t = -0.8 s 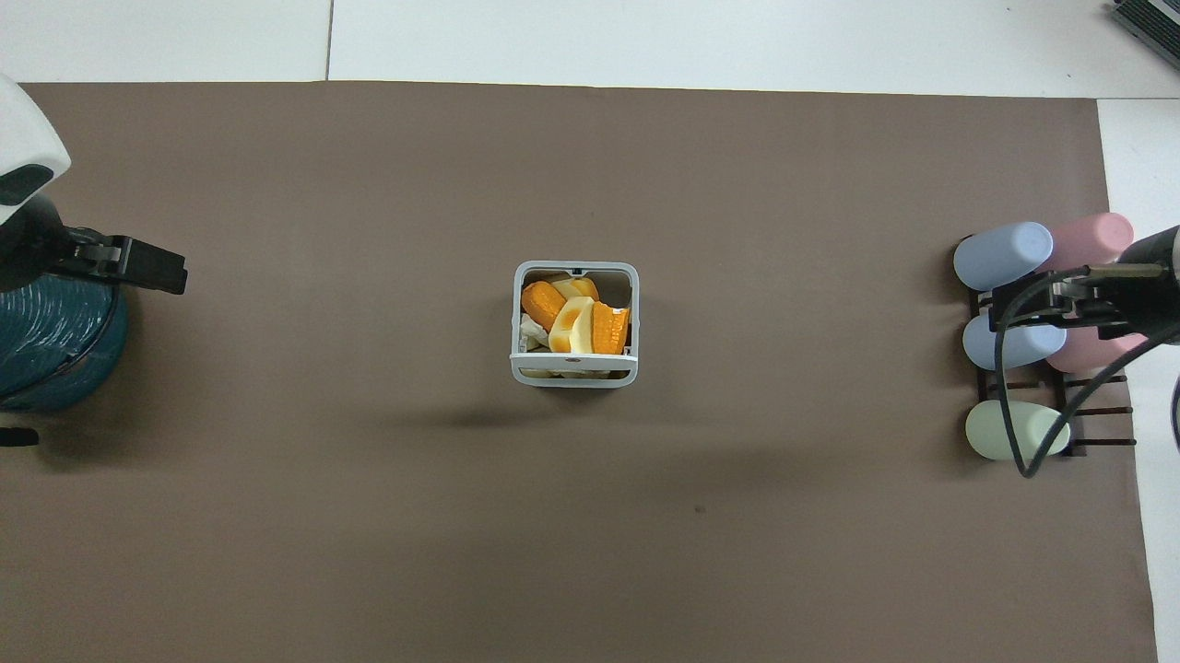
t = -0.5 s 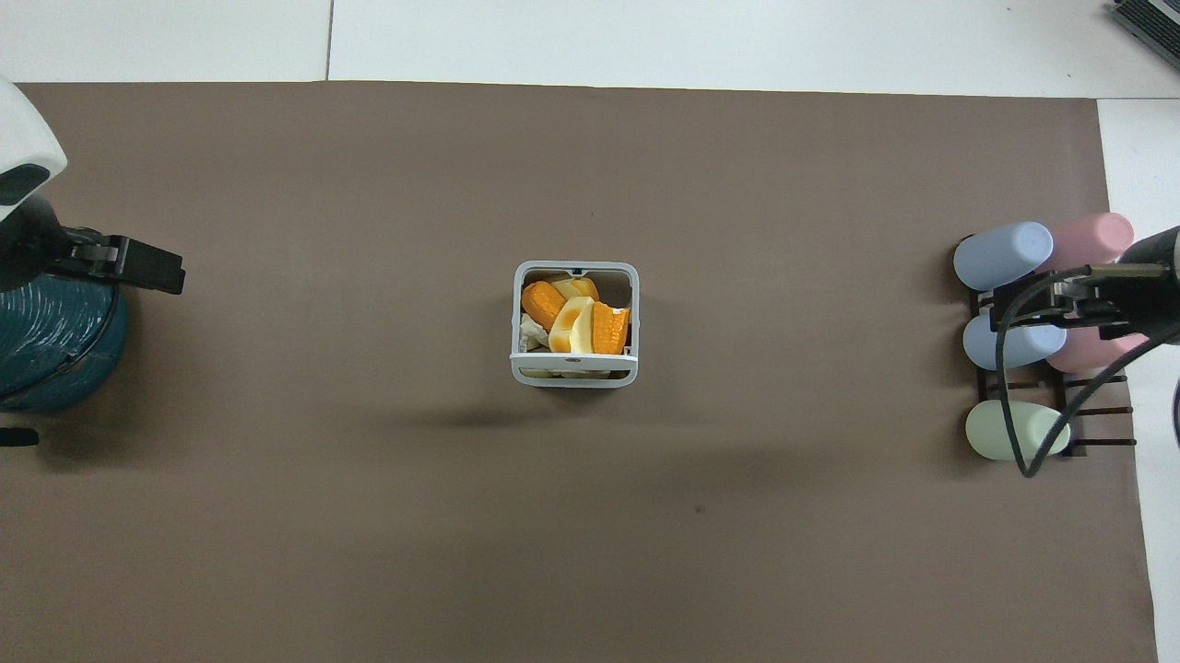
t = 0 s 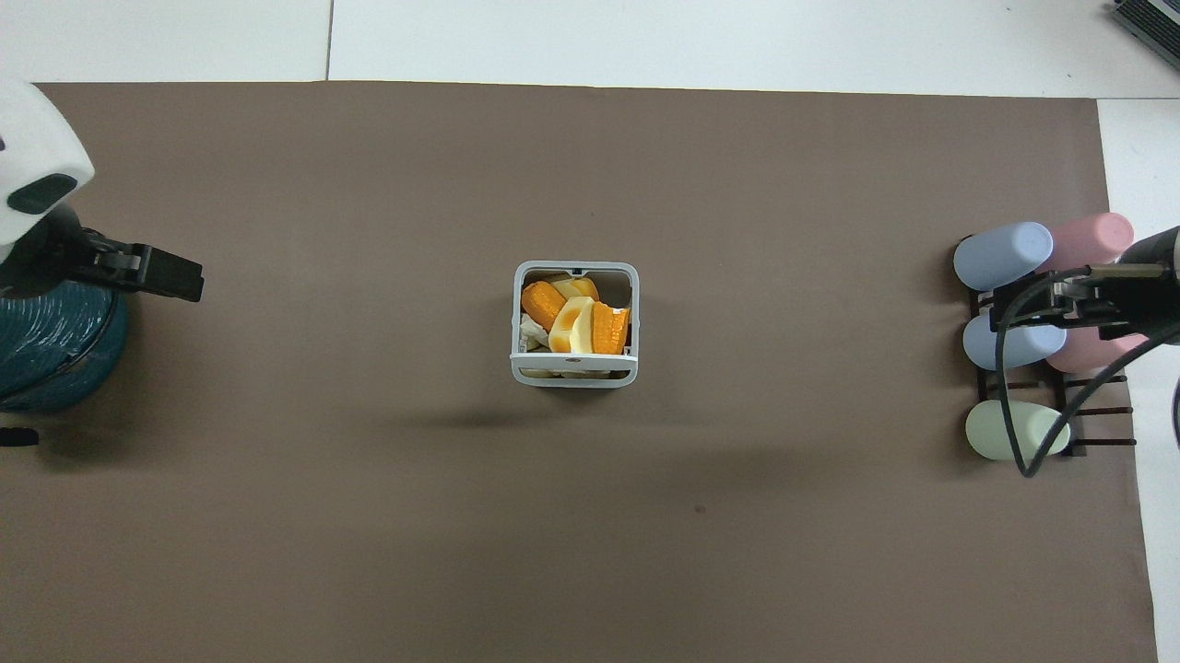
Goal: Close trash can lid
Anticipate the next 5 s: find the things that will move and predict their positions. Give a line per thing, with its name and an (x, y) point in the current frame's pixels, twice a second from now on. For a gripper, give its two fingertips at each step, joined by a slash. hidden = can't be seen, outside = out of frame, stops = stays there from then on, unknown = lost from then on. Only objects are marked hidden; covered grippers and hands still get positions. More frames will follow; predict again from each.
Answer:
white trash can lid: (575, 367) (575, 367) (575, 367) (575, 367) (575, 342) (575, 331) stops
robot's left gripper: (192, 286)/(88, 272) (386, 412)/(292, 395) (514, 474)/(454, 469) (594, 428)/(560, 429) (601, 327)/(587, 329) (583, 275)/(575, 277) (587, 270)/(579, 272) (587, 276)/(579, 278) (586, 277)/(578, 279) (498, 245)/(489, 247) (279, 254)/(267, 253)

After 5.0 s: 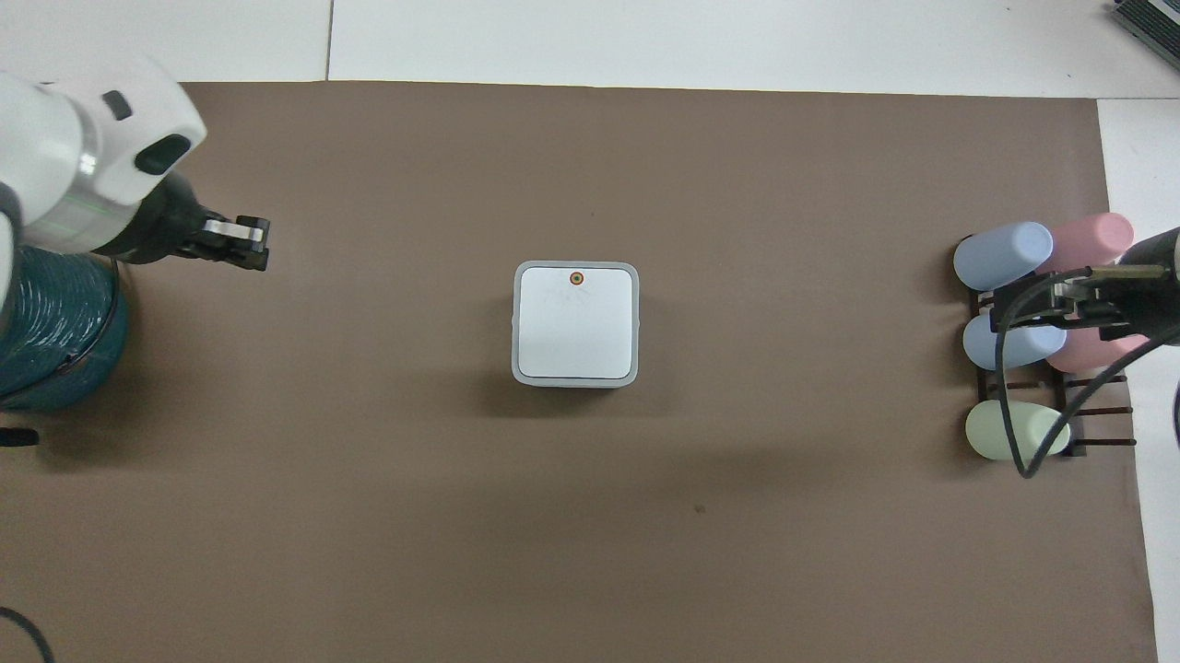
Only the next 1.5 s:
robot's left gripper: (258, 258)/(246, 257) (109, 313)/(92, 310) (155, 309)/(63, 289) (159, 306)/(57, 283)

